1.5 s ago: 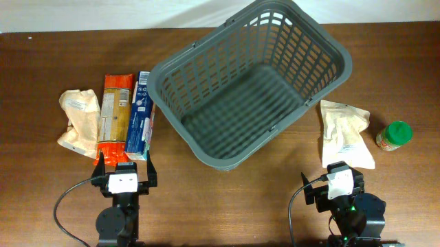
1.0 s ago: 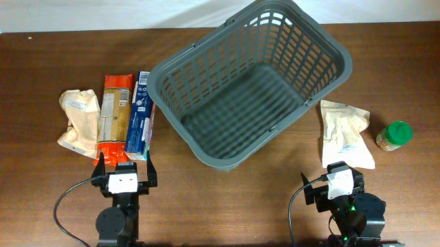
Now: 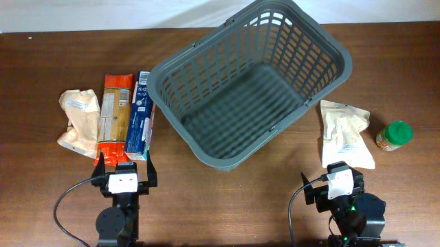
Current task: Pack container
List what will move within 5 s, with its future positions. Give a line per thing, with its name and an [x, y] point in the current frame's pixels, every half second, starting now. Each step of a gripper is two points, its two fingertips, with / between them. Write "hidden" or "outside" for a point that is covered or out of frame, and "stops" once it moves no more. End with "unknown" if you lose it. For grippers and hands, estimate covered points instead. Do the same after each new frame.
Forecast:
grey plastic basket: [250, 85] [250, 85] [250, 85] [250, 85] [250, 85] [250, 85] [250, 85] [250, 85] [248, 79] [250, 66] [256, 62]
robot's left gripper: [106, 155]/[145, 152] [133, 150]/[170, 160] [125, 149]/[166, 163] [102, 103]/[148, 113] [117, 107]/[154, 116] [166, 145]/[166, 145] [231, 184]/[231, 184] [243, 174]/[243, 174] [237, 166]/[237, 166] [207, 126]/[207, 126] [196, 117]/[196, 117]
robot's right gripper: [306, 174]/[340, 164] [305, 174]/[339, 164] [305, 169]/[340, 160] [332, 133]/[376, 122] [346, 94]/[377, 91] [353, 57]/[353, 57] [340, 60]/[340, 60] [322, 71]/[322, 71] [321, 77]/[321, 77] [321, 85]/[321, 85] [319, 83]/[319, 83]

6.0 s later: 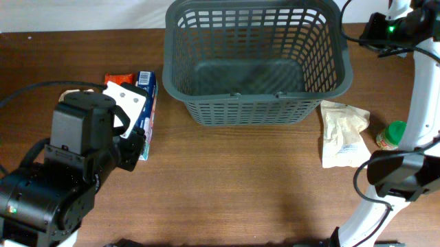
grey plastic basket: [256, 62] [246, 62] stops
blue tissue pack: [140, 116] [140, 116] [140, 116] [140, 116] [140, 116] [140, 115] [132, 92] [110, 37] [248, 7] [243, 40] [236, 61]
robot's left gripper: [124, 123]/[126, 123] [124, 125]/[126, 126] [96, 119]/[108, 120] [120, 113]/[139, 115] [129, 117]/[152, 120] [140, 118]/[146, 119] [134, 98]/[137, 98] [109, 15]/[113, 17] [234, 9]/[234, 13] [236, 44]/[236, 47] [208, 29]/[229, 59]
robot's right gripper: [361, 40]/[361, 40] [337, 42]/[337, 42] [363, 53]/[363, 53] [393, 58]/outside [397, 63]/outside [383, 48]/[429, 60] [369, 39]/[409, 52] outside outside stops

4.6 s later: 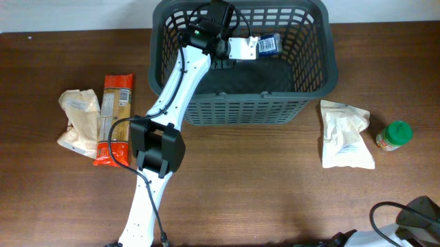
blue tissue pack: [239, 50] [235, 65] stops
orange spaghetti packet: [114, 120] hidden [114, 120] [114, 120] [116, 119] [109, 85] [94, 29] [237, 10] [243, 73] [243, 80] [238, 86]
robot's left gripper: [232, 46]/[233, 54] [185, 10]/[215, 46] [78, 68]/[119, 70] [99, 114]/[128, 111] [107, 120]/[132, 117] [121, 119]/[122, 119] [96, 22]/[98, 23] [220, 10]/[220, 12] [240, 70]/[240, 72] [234, 53]/[242, 85] [115, 1]/[158, 33]

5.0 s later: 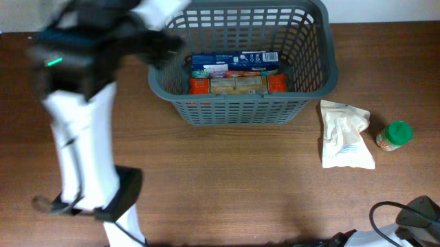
tan paper pouch: hidden [81, 123] [81, 124] [83, 125] [81, 120] [75, 64] [153, 30] [230, 49] [258, 97] [260, 102] [260, 102]
robot's left gripper: [132, 2]/[171, 36] [26, 76]/[67, 74] [68, 121]/[97, 116] [80, 124]/[95, 122] [90, 124]/[90, 124] [65, 48]/[65, 48] [152, 13]/[152, 13] [247, 48]/[247, 48] [268, 74]/[268, 86] [225, 16]/[247, 50] [79, 39]/[118, 45]

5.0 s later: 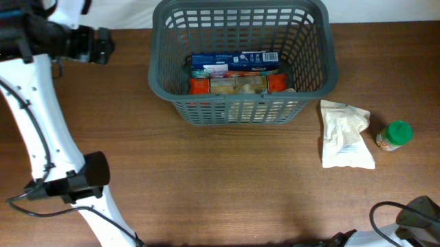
green-lidded jar: [394, 136] [394, 136] [394, 136] [394, 136] [394, 136] [394, 136] [394, 136] [394, 136] [396, 128] [409, 91] [340, 36]
robot's left gripper: [75, 42]/[114, 46] [58, 50]/[97, 51] stops
robot's right gripper: outside outside outside [410, 106]/[431, 135] [393, 110]/[417, 134] [383, 123]/[405, 147] [381, 127]/[400, 148] [383, 130]/[398, 146] [385, 132]/[397, 144] [404, 88]/[418, 101] [325, 39]/[346, 38]

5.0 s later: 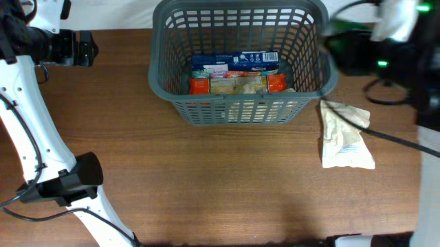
green-lidded jar: [340, 36] [269, 58] [265, 82] stops
cream white pouch: [346, 135] [346, 135] [346, 135] [346, 135] [346, 135] [346, 135] [345, 136] [341, 138] [359, 109] [393, 59] [347, 19]
robot's right gripper: [325, 39]/[346, 38] [265, 57]/[282, 55] [255, 76]/[285, 72] [344, 23]/[389, 24] [407, 49]/outside [352, 93]/[382, 105] [337, 122]/[365, 132] [327, 140]/[348, 149] [334, 144]/[339, 146] [388, 73]/[393, 77] [309, 11]/[314, 10]

